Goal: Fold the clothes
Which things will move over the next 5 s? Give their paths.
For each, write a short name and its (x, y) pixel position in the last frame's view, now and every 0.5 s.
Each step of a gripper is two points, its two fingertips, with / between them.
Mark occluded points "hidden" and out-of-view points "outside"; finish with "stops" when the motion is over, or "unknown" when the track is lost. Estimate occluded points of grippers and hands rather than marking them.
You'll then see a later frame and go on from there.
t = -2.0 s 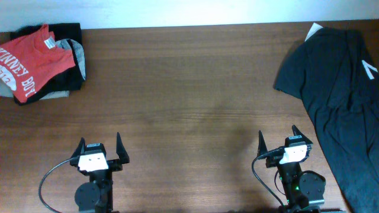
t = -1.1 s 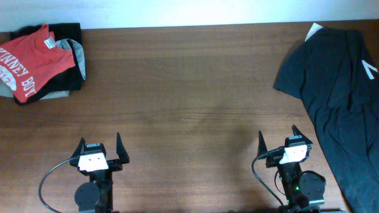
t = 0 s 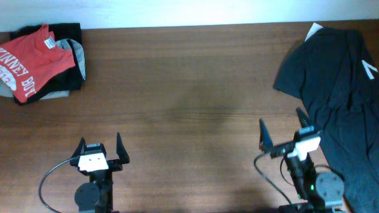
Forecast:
dark Nike T-shirt: (342, 105) (342, 105) (342, 105) (342, 104) (314, 109) (242, 123) stops
robot's left gripper: (84, 139)/(117, 134) (84, 139)/(117, 134) (84, 139)/(117, 134) (84, 139)/(117, 134) (84, 139)/(117, 134) (84, 139)/(117, 134) (84, 139)/(117, 134) (117, 128)/(148, 143) (134, 102)/(158, 120) (127, 119)/(153, 118) (121, 129)/(135, 128)
robot's right gripper: (260, 120)/(295, 109) (330, 83)/(356, 96) (329, 92)/(346, 102) (334, 101)/(335, 101) (257, 56)/(257, 56) (159, 83)/(182, 71) (256, 68)/(279, 78) stops

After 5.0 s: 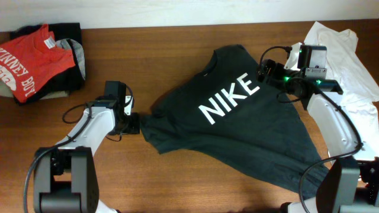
dark Nike T-shirt: (243, 123) (243, 123) (243, 123) (207, 121) (197, 121) (194, 121) (186, 110) (176, 96) (173, 89) (179, 91) (185, 94)
robot's left gripper: (121, 129)/(135, 128) (132, 122)/(146, 123) (140, 122)/(143, 123) (99, 123)/(99, 123) (85, 128)/(85, 128) stops
robot's right gripper: (256, 68)/(279, 78) (256, 68)/(279, 78) (256, 68)/(279, 78) (256, 68)/(279, 78) (254, 72)/(276, 81) (236, 123)/(253, 128) (245, 33)/(272, 37) (218, 89)/(243, 93) (218, 84)/(238, 90) (235, 89)/(235, 89) (254, 96)/(278, 106)

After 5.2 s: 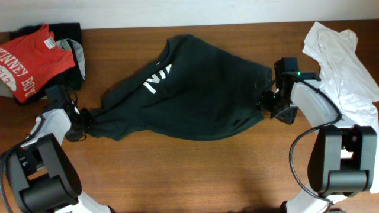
dark Nike T-shirt: (187, 95) (188, 94) (190, 94) (190, 116) (187, 134) (197, 113) stops
robot's left gripper: (87, 128)/(87, 128) (87, 128)/(87, 128) (87, 128)/(87, 128) (89, 109)/(89, 109) outside (105, 38)/(128, 28) (64, 80)/(100, 65) (100, 163)/(129, 148) (116, 186)/(141, 167) (132, 189)/(141, 181) (138, 184)/(138, 184)
robot's right gripper: (260, 110)/(280, 119) (253, 116)/(269, 122) (268, 121)/(268, 121) (311, 115)/(311, 116) outside (270, 43)/(295, 54) (271, 62)/(302, 77) (307, 68)/(337, 86) (306, 71)/(335, 88) (303, 73)/(332, 90) (282, 138)/(305, 159)

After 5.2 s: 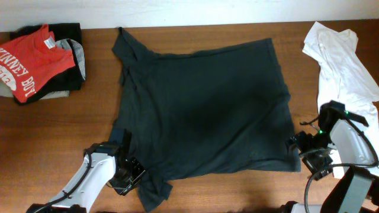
dark Nike T-shirt: (198, 114) (200, 113) (205, 107) (203, 92) (201, 91) (196, 97) (194, 100) stops
robot's left gripper: (138, 184)/(138, 184) (138, 184)/(138, 184) (131, 151)/(131, 151) (129, 110)/(129, 110) (115, 120)/(127, 114) (111, 140)/(111, 140) (85, 140)/(108, 119) (103, 142)/(126, 128) (119, 135)/(128, 130) (124, 91)/(124, 91) (122, 122)/(144, 108)
robot's right gripper: (288, 152)/(308, 176) (288, 162)/(292, 168) (302, 151)/(302, 151) (296, 97)/(296, 97) (288, 99)/(292, 103) (269, 117)/(269, 117) (278, 101)/(299, 121) (268, 95)/(289, 113) (271, 96)/(292, 113) stops

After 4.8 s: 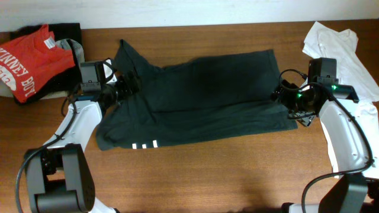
dark Nike T-shirt: (194, 101) (194, 101) (194, 101) (194, 101) (194, 101) (194, 101) (194, 101) (193, 101) (191, 102) (192, 105) (192, 109)
robot's left gripper: (121, 89)/(142, 79) (131, 128)/(152, 113) (142, 102)/(147, 98) (129, 124)/(140, 116) (134, 121)/(142, 116) (139, 118)/(139, 118) (142, 79)/(143, 78) (137, 119)/(137, 119) (113, 137)/(113, 137) (111, 122)/(139, 112) (132, 128)/(132, 128)
robot's right gripper: (271, 96)/(292, 113) (271, 96)/(292, 114) (271, 96)/(293, 113) (272, 96)/(294, 113) (272, 96)/(293, 113) (272, 96)/(294, 113) (273, 96)/(295, 113) (271, 121)/(271, 121) (284, 136)/(284, 136) (279, 104)/(298, 121) (270, 127)/(270, 127)

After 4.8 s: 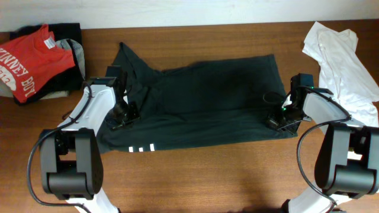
dark Nike T-shirt: (192, 105) (192, 115) (198, 120) (198, 120) (198, 120) (198, 121) (197, 125) (196, 129) (192, 134) stops
robot's left gripper: (130, 126)/(130, 126) (133, 145)/(133, 145) (116, 75)/(142, 67) (137, 79)/(144, 77) (141, 78)/(141, 78) (141, 78)/(141, 78) (133, 77)/(133, 77) (124, 119)/(124, 119) (126, 158)/(126, 158) (124, 128)/(138, 124) (142, 137)/(142, 137)
robot's right gripper: (269, 126)/(269, 126) (272, 137)/(272, 137) (294, 77)/(319, 93) (284, 84)/(308, 98) (266, 51)/(289, 56) (263, 63)/(278, 65) (281, 64)/(281, 64) (288, 86)/(288, 86) (292, 121)/(292, 121) (272, 106)/(298, 117) (264, 118)/(264, 118)

